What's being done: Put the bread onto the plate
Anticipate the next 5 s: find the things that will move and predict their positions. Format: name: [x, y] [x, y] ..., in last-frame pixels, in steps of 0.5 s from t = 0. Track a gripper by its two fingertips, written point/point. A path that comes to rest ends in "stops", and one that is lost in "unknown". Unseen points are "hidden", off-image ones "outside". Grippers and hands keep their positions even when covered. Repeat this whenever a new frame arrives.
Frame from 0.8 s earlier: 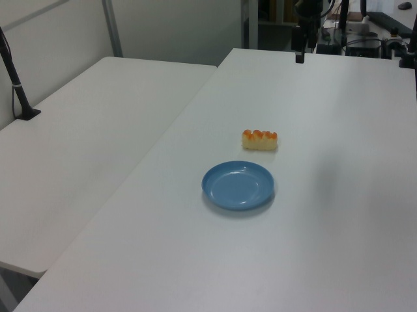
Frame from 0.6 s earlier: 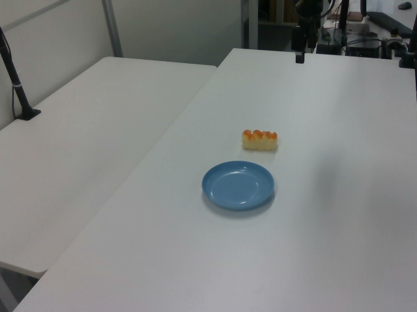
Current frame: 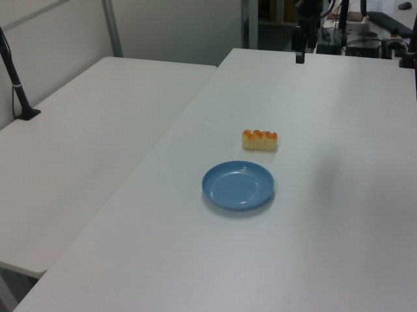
bread with orange top: [259, 140] [259, 140] [259, 140] [259, 141] [257, 141] [253, 142] [247, 168] [242, 178] [239, 179] stops
gripper: [311, 49]/[301, 63] [303, 55]/[295, 69] [277, 93]/[270, 108] [261, 132]/[255, 148] [258, 141]/[256, 147] [252, 142]/[250, 146] [244, 169]/[242, 174] [246, 178]/[240, 188] [240, 145]/[228, 163] [266, 86]/[255, 103] [306, 47]/[297, 62]

